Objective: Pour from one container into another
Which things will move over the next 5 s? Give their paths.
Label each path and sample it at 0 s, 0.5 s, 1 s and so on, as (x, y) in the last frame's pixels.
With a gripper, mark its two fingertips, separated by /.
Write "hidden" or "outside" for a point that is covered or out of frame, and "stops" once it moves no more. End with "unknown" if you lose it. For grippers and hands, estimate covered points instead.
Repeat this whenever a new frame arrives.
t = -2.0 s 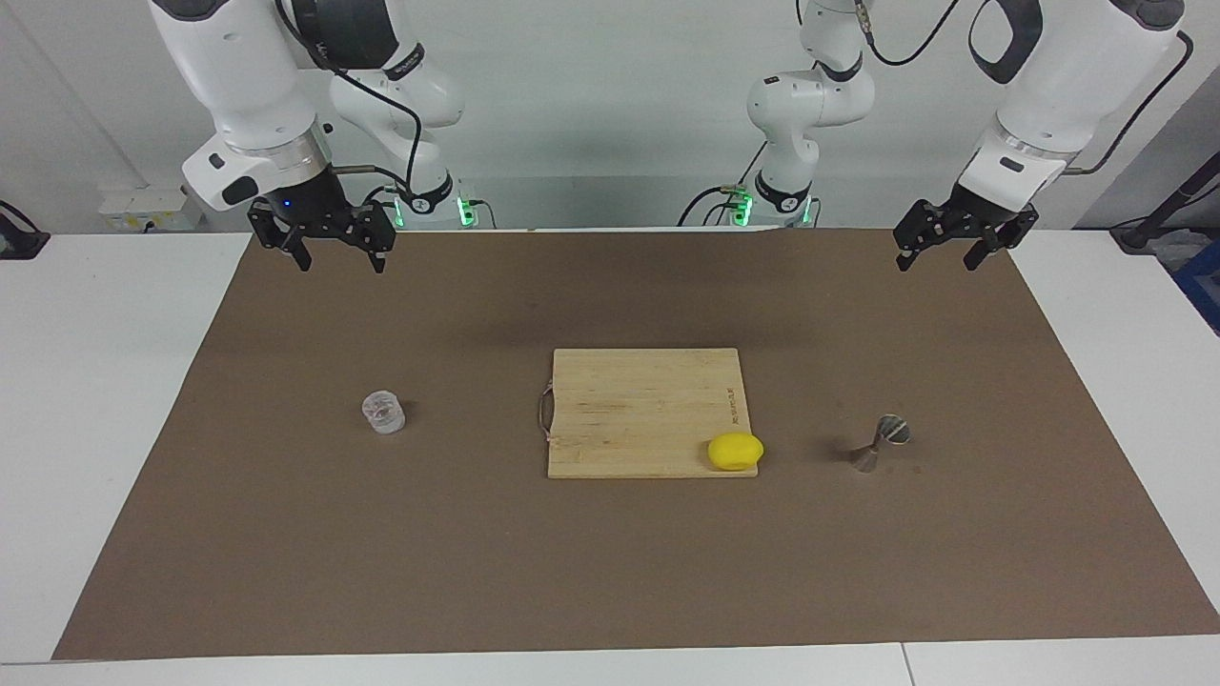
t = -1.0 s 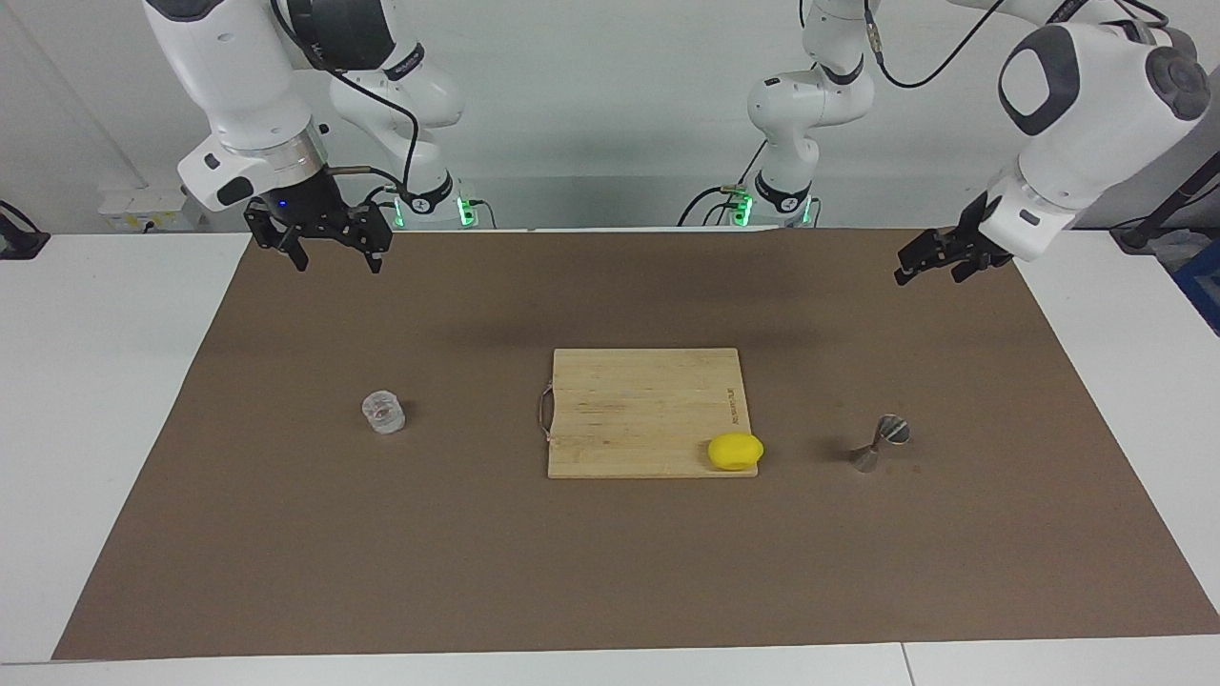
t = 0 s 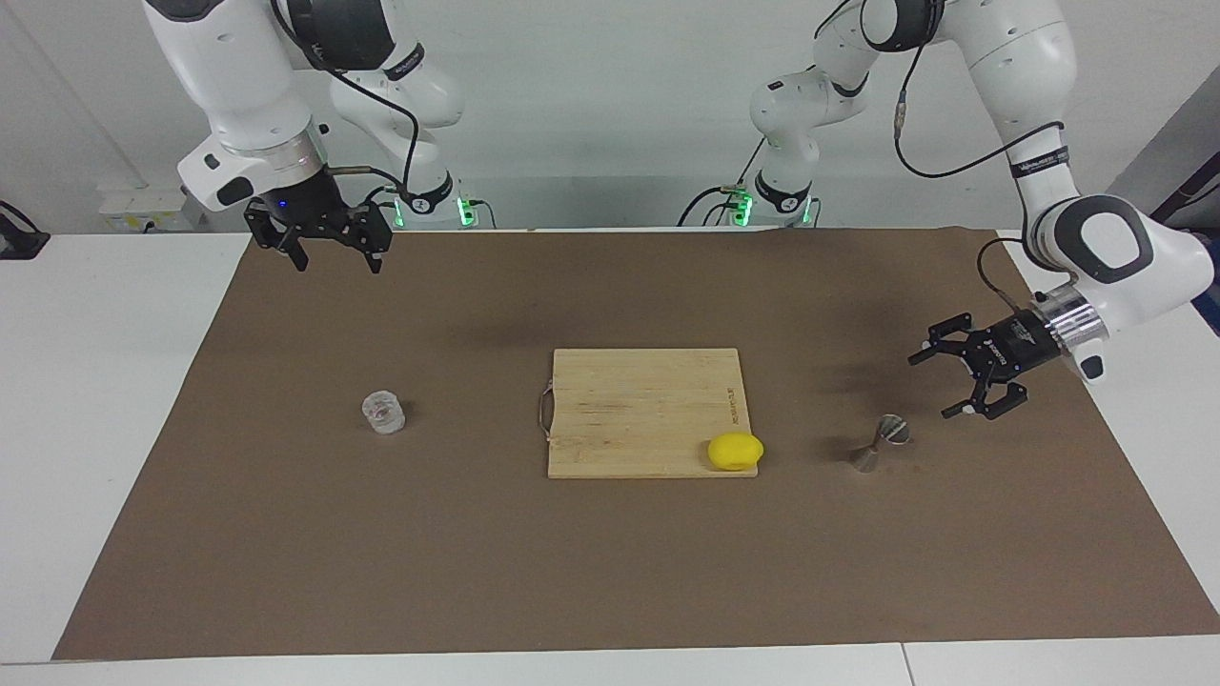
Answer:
metal jigger: (883, 444) (883, 444) (883, 444) (883, 444) (881, 444) (864, 440) (791, 423) (668, 410) (625, 412) (598, 412) (598, 412)
robot's left gripper: (946, 414)/(914, 366) (948, 439)/(905, 393) (933, 452)/(888, 407) (920, 455)/(877, 410) (903, 450)/(879, 425) (902, 449)/(879, 423) (804, 422)/(786, 392) (668, 413)/(653, 383) (605, 418)/(590, 391) stops
robot's right gripper: (306, 266)/(375, 268) (306, 266)/(375, 268) (306, 266)/(375, 268) (306, 266)/(375, 268) (306, 266)/(375, 268) (306, 266)/(375, 268) (311, 265)/(379, 267) (308, 265)/(375, 271) (323, 264)/(370, 293) (345, 304)/(351, 350) (343, 344)/(339, 395)

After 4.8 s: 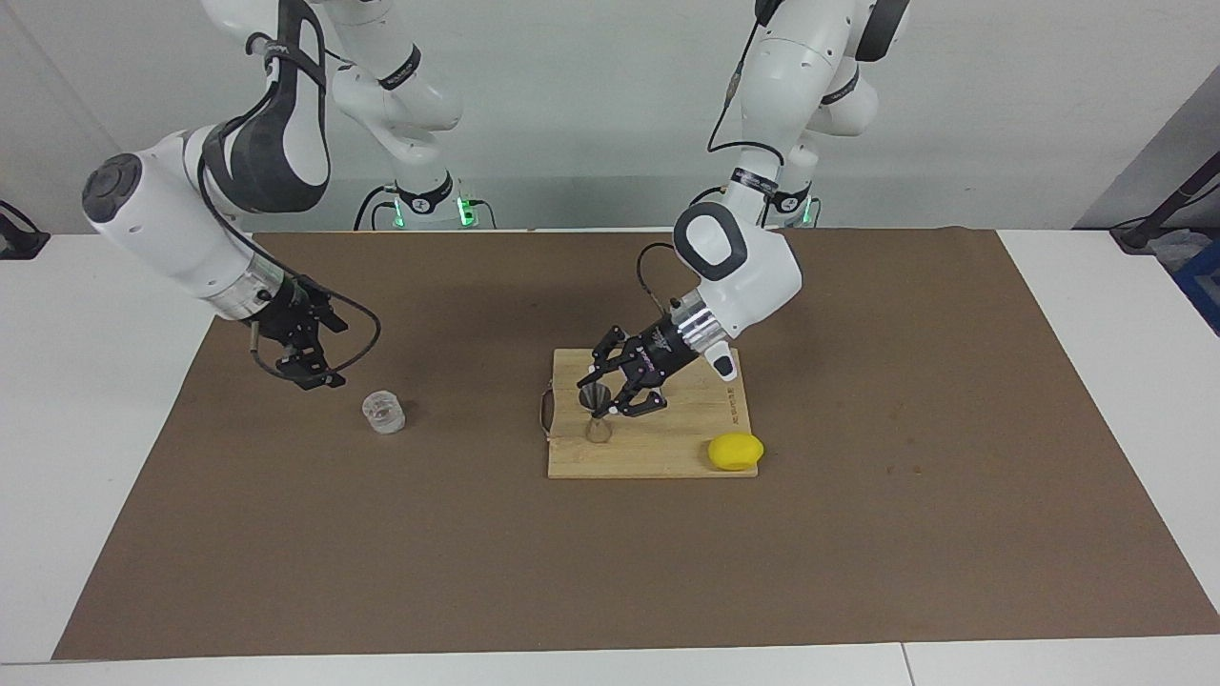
small clear glass: (383, 412) (383, 412) (383, 412) (383, 412) (383, 412) (383, 412) (382, 412) (379, 408) (404, 404) (464, 404) (518, 400)
robot's left gripper: (596, 418)/(582, 391) (608, 426)/(584, 383) (624, 392)/(603, 341) (736, 404)/(720, 357) (870, 417)/(851, 374) (898, 398)/(916, 364) (886, 347)/(941, 339) (894, 281)/(957, 280) (897, 273)/(959, 272) (899, 250)/(963, 250) (898, 248)/(961, 249)
robot's right gripper: (342, 332)/(340, 382) (341, 361)/(335, 410) (347, 380)/(344, 426) (366, 391)/(361, 436) (376, 390)/(371, 436) (388, 390)/(386, 435) (393, 398)/(391, 431) (383, 404)/(380, 428) (418, 397)/(413, 425) (472, 399)/(467, 427) (530, 393)/(529, 421)

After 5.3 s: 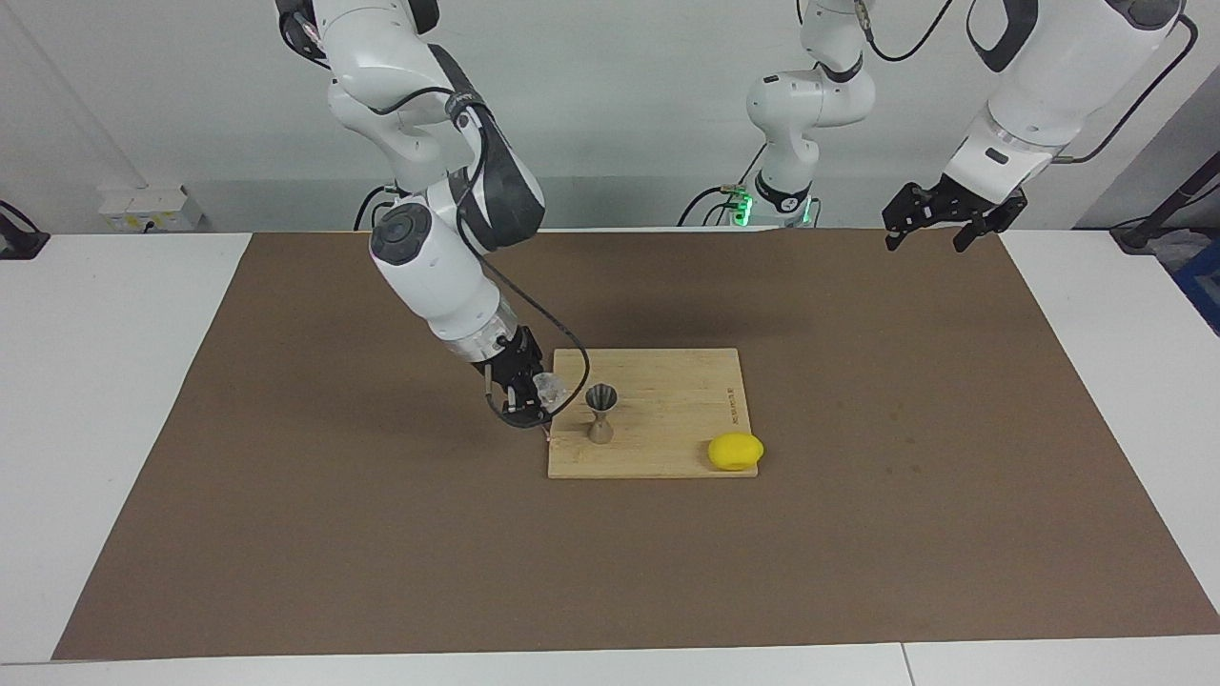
small clear glass: (545, 394) (572, 410) (566, 411) (566, 410) (574, 402) (573, 403) (569, 405) (566, 405) (566, 402) (550, 403) (519, 410)
robot's right gripper: (546, 392)/(545, 419) (571, 408)/(572, 435) (563, 405)/(566, 432) (565, 402)/(569, 428) (574, 393)/(582, 419) (573, 394)/(581, 418) (569, 395)/(578, 420) (564, 397)/(574, 421) (565, 393)/(574, 417) (558, 393)/(562, 420) (518, 405)/(519, 433)

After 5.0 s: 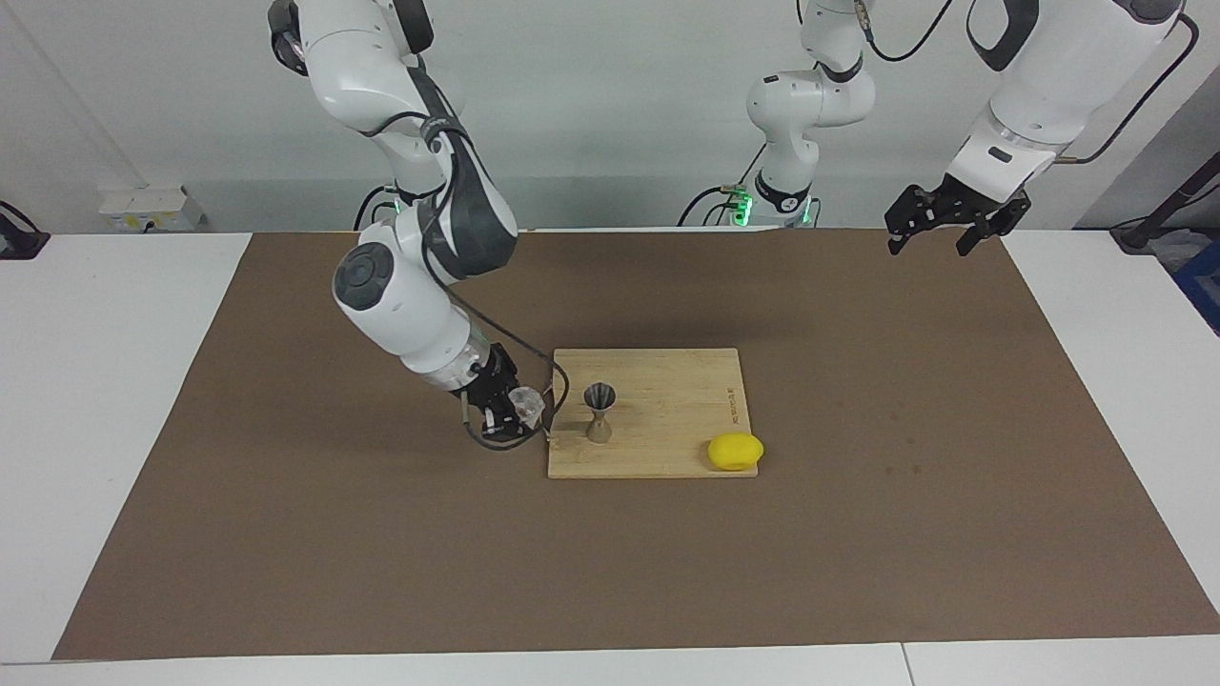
small clear glass: (522, 410) (465, 411) (409, 413) (380, 410) stops
robot's right gripper: (522, 404)/(524, 432) (455, 405)/(455, 432) (413, 407)/(413, 432) (387, 402)/(386, 426) (383, 391)/(382, 429) (354, 374)/(352, 417) (360, 355)/(386, 386) (359, 353)/(410, 366) (327, 305)/(388, 317) (317, 288)/(382, 300) (307, 274)/(373, 287)

